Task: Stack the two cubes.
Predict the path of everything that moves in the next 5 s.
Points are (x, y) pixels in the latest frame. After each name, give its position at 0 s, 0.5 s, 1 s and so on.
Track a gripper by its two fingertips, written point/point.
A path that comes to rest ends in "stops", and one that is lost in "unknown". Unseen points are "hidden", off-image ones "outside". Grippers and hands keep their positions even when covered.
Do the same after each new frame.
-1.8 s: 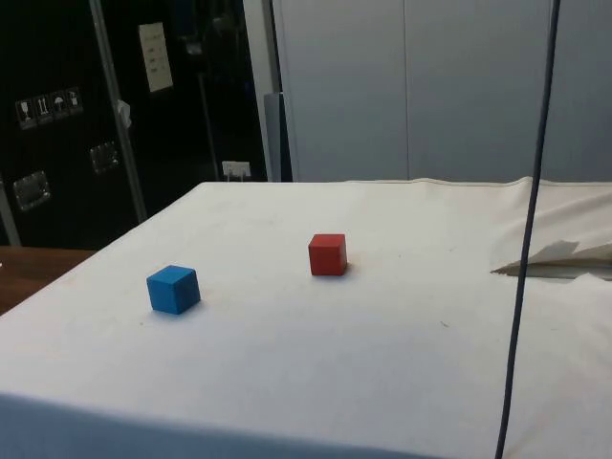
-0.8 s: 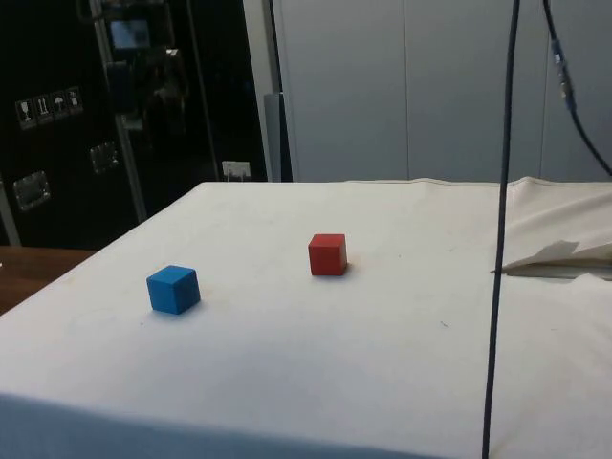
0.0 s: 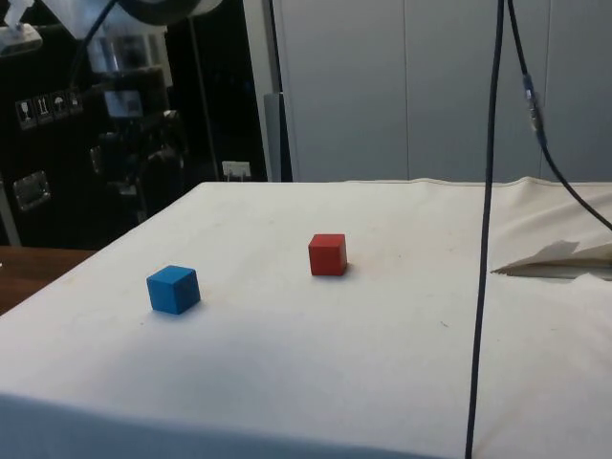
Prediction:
blue cube: (173, 289) (173, 289) (173, 289) (173, 289) (173, 289) (174, 289) (174, 284) (172, 262) (170, 240) (182, 214) (203, 192)
black two-finger gripper: (132, 209)/(173, 186) (136, 235)/(176, 211) (140, 262)/(180, 236) (146, 281)/(186, 254) (152, 293)/(192, 266) (157, 298)/(189, 275) (161, 298)/(186, 278) (159, 275)/(185, 256) (157, 253)/(183, 235) (169, 227)/(193, 210) (191, 204)/(214, 188)

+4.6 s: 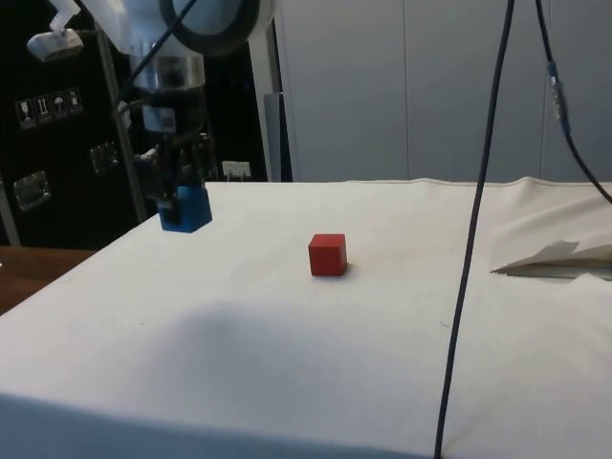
blue cube: (185, 208) (208, 187) (236, 178) (264, 168) (288, 164) (309, 167) (313, 182) (318, 197) (321, 210) (321, 219) (322, 222)
black two-finger gripper: (172, 222)/(196, 205) (196, 200)/(219, 184) (226, 190)/(246, 174) (255, 180)/(273, 164) (280, 176)/(295, 161) (303, 178)/(316, 164) (308, 193)/(320, 178) (313, 208)/(324, 192) (317, 222)/(327, 205) (317, 231)/(327, 214) (317, 233)/(328, 215)

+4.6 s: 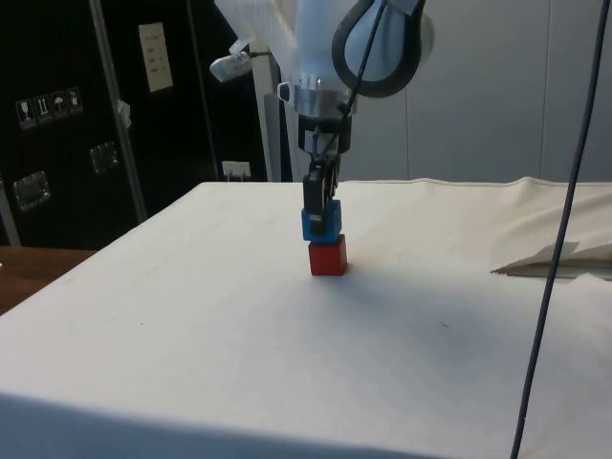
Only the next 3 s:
black two-finger gripper: (318, 232)/(327, 215) (317, 234)/(328, 215) (317, 235)/(329, 215) (317, 236)/(330, 215) (313, 220)/(329, 197) (313, 199)/(331, 179) (312, 175)/(331, 158)

